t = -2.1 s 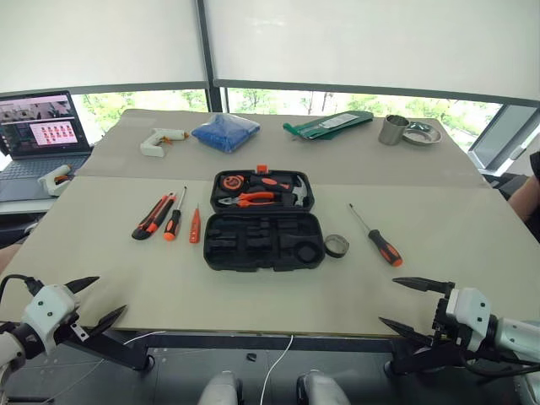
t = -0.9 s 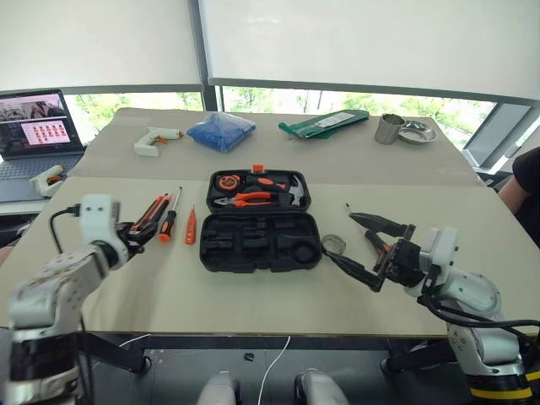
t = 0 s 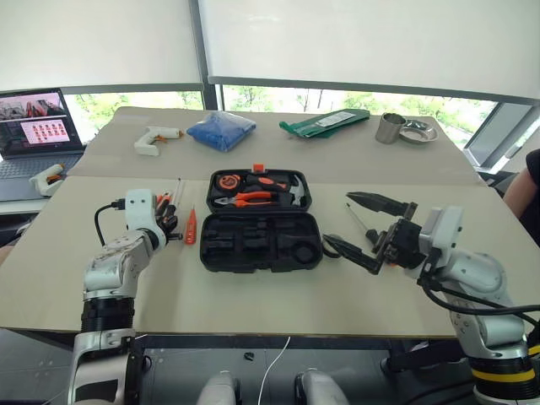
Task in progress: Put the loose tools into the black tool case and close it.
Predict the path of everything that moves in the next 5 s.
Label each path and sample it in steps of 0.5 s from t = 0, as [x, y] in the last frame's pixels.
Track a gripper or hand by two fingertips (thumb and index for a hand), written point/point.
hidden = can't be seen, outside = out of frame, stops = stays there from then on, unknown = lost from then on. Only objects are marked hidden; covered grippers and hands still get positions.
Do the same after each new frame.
orange and black screwdriver: [171, 208] [241, 184] [255, 220] stops
orange and black screwdriver: [379, 239] [379, 239] [379, 239] [379, 239] [379, 239] [379, 239] [379, 239] [379, 239] [379, 239] [331, 235] [264, 231]
left gripper: [165, 219]/[175, 219] [227, 187]/[232, 195] [238, 218]/[238, 223] [244, 217]/[244, 223] [258, 216]/[259, 222] [263, 217]/[264, 222] [248, 221]/[252, 239] [222, 229]/[230, 268] [226, 236]/[234, 278] [204, 235]/[218, 272] [167, 232]/[190, 260]
right gripper: [346, 194]/[322, 236] [359, 190]/[338, 229] [352, 189]/[334, 225] [346, 191]/[329, 228] [343, 194]/[325, 230] [351, 201]/[330, 232] [393, 236]/[364, 256] [427, 270]/[398, 282] [397, 250]/[380, 260] [351, 237]/[344, 248] [292, 222]/[293, 236]

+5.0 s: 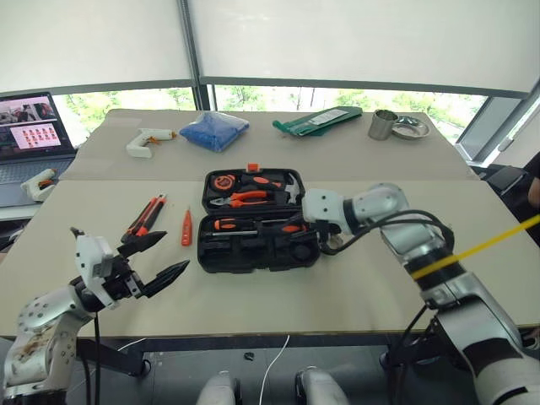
left gripper: [167, 232]/[190, 260] [163, 239]/[187, 266] [163, 243]/[188, 270] [170, 240]/[193, 268] [176, 233]/[199, 261] [175, 231]/[199, 256] [139, 247]/[169, 265] [90, 265]/[126, 267] [131, 241]/[162, 242] [170, 225]/[195, 228] [181, 227]/[200, 228]
right gripper: [292, 222]/[293, 236] [295, 219]/[295, 233] [293, 214]/[293, 229] [286, 202]/[286, 224] [267, 218]/[264, 226] [260, 218]/[259, 226] [276, 197]/[270, 217] [334, 206]/[318, 242] [337, 192]/[322, 231] [328, 179]/[318, 221] [324, 181]/[314, 224]
human hand: outside outside outside outside [534, 221]/[531, 234] [504, 189]/[497, 201] [511, 192]/[504, 204] [526, 204]/[518, 216] outside outside outside

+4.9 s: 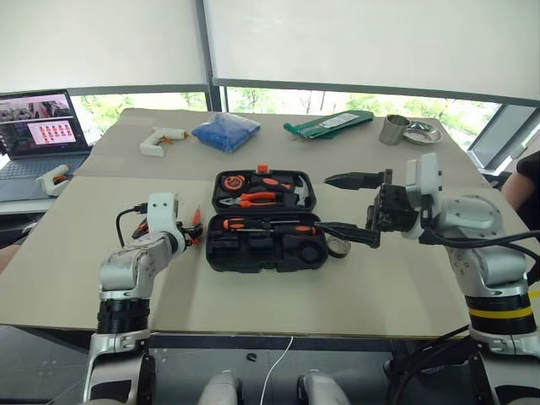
orange voltage tester pen: [195, 225] [184, 222] [229, 209] [248, 230] [243, 236] [234, 236] [240, 242] stops
left gripper: [181, 226]/[202, 228] [177, 230]/[187, 231] [216, 212]/[219, 223] [234, 227]/[233, 238] [228, 231]/[228, 242] [221, 232]/[222, 242] [223, 232]/[225, 246] [240, 228]/[240, 234] [240, 236]/[240, 242] [189, 242]/[202, 251] [108, 247]/[142, 262]
right gripper: [324, 181]/[314, 224] [323, 181]/[313, 224] [347, 192]/[337, 233] [346, 201]/[335, 241] [347, 202]/[336, 242] [346, 202]/[335, 243] [341, 207]/[332, 248] [337, 210]/[327, 251] [338, 213]/[328, 252] [339, 212]/[326, 250] [342, 209]/[323, 247]

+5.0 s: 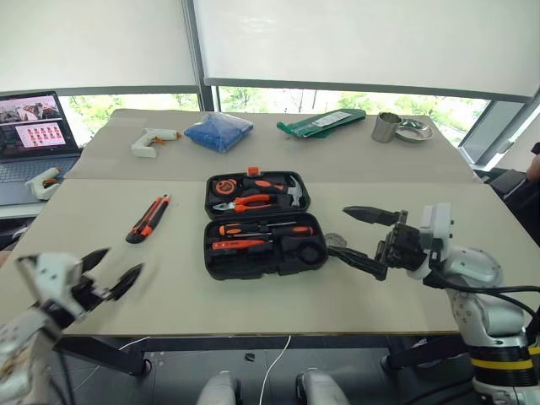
orange and black utility knife: [151, 217] [151, 217] [151, 217] [153, 211] [199, 219] [249, 253] [262, 256] [258, 260] [260, 260] [257, 263] [256, 263]
left gripper: [110, 248]/[143, 263] [88, 237]/[122, 241] [127, 219]/[151, 222] [151, 209]/[165, 213] [193, 214]/[202, 224] [236, 248]/[238, 262] [249, 248]/[253, 266] [269, 220]/[271, 247] [275, 243]/[276, 250] [274, 245]/[274, 251] [263, 261]/[264, 267]
right gripper: [343, 209]/[324, 247] [328, 211]/[311, 250] [319, 208]/[303, 249] [317, 206]/[302, 249] [326, 217]/[313, 260] [337, 235]/[326, 277] stops

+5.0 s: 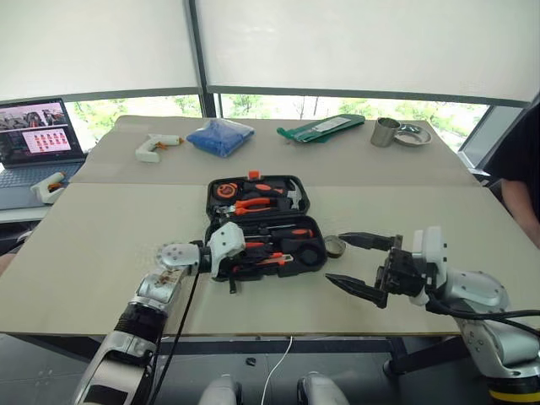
black tool case: [263, 225] [263, 225] [263, 225] [263, 225] [263, 225] [263, 225] [263, 225] [263, 226] [262, 231] [266, 246] [268, 259]
orange and black screwdriver: [256, 227] [256, 227] [256, 227] [256, 227] [256, 227] [256, 227] [256, 227] [255, 227] [253, 232] [258, 247] [260, 259]
orange and black screwdriver: [278, 232] [278, 232] [278, 232] [278, 232] [278, 232] [278, 232] [278, 232] [277, 232] [277, 237] [281, 256] [283, 270]
orange voltage tester pen: [240, 244] [240, 244] [240, 244] [240, 244] [240, 244] [240, 244] [240, 244] [239, 244] [238, 249] [240, 265] [240, 278]
orange and black utility knife: [256, 263] [256, 263] [256, 263] [256, 263] [256, 263] [256, 263] [256, 263] [256, 263] [253, 268] [253, 286] [254, 300]
roll of black tape: [336, 245] [336, 245] [336, 245] [338, 245] [332, 246] [312, 250] [311, 252] [311, 252] [311, 258] [316, 284] [319, 300]
left gripper: [262, 262]/[263, 268] [234, 242]/[240, 266] [218, 230]/[228, 264] [221, 235]/[229, 273] [220, 241]/[228, 280] [216, 247]/[224, 287] [208, 239]/[217, 273] [183, 222]/[193, 231] [209, 231]/[211, 236] [212, 237]/[214, 242] [213, 241]/[214, 246]
right gripper: [338, 236]/[325, 274] [356, 234]/[344, 269] [351, 225]/[345, 258] [335, 239]/[333, 260] [333, 244]/[330, 256] [315, 246]/[311, 260] [318, 238]/[317, 254] [326, 208]/[321, 220] [310, 218]/[309, 223] [319, 236]/[318, 241] [327, 245]/[327, 250]

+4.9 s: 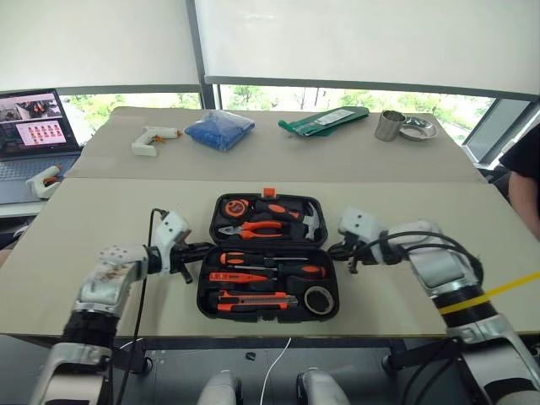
black tool case: [268, 259] [268, 259] [267, 259] [268, 249] [269, 234] [273, 266] [275, 278] [273, 272] [266, 244] stops
orange and black screwdriver: [260, 259] [260, 259] [258, 259] [260, 252] [260, 243] hidden hidden hidden hidden hidden hidden
orange and black screwdriver: [283, 270] [283, 270] [282, 270] [282, 262] [284, 251] hidden hidden hidden hidden hidden hidden
orange voltage tester pen: [240, 278] [240, 278] [238, 278] [240, 269] [243, 263] hidden hidden hidden hidden hidden hidden
orange and black utility knife: [254, 300] [254, 300] [252, 302] [253, 292] [258, 284] hidden hidden hidden hidden hidden hidden
roll of black tape: [319, 300] [319, 300] [318, 301] [316, 292] [321, 276] hidden hidden hidden hidden hidden hidden
left gripper: [214, 245]/[215, 250] [210, 224]/[210, 229] [234, 221]/[234, 225] [219, 217]/[220, 222] [201, 215]/[204, 221] [181, 233]/[188, 243] [213, 225]/[214, 229] [224, 235]/[224, 238] [213, 234]/[214, 239] [233, 206]/[234, 210] [279, 224]/[280, 228]
right gripper: [327, 250]/[327, 255] [325, 224]/[325, 230] [313, 230]/[313, 235] [319, 221]/[318, 227] [332, 210]/[329, 220] [356, 244]/[343, 273] [336, 301]/[329, 330] [302, 307]/[301, 311] [305, 257]/[305, 260] [313, 265]/[313, 269] [301, 270]/[301, 273]

